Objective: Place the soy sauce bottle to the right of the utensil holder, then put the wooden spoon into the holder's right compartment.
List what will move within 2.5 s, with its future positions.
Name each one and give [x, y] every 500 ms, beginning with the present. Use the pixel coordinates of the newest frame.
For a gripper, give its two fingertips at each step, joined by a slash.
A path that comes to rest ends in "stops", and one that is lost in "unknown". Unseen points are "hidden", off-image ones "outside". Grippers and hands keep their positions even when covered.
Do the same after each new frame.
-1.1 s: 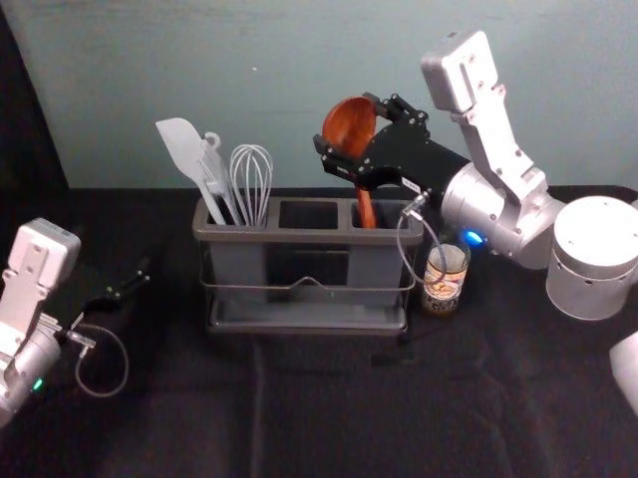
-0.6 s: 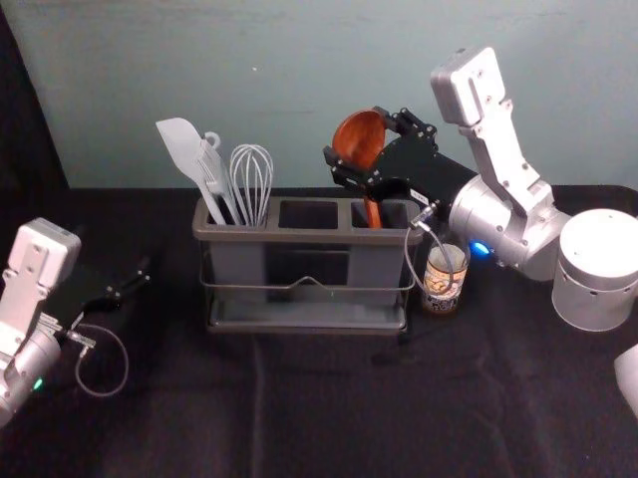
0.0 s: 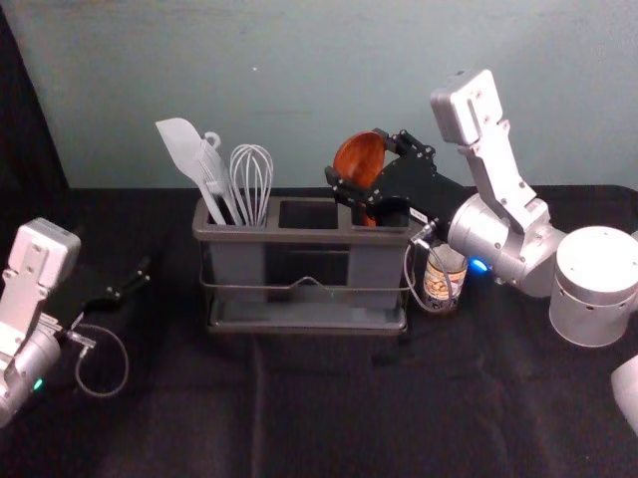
robot's right gripper: [334, 173]/[377, 137] [331, 174]/[379, 135] [333, 175]/[385, 130] [370, 206]/[429, 161] [401, 272]/[468, 235] [407, 281]/[476, 246]

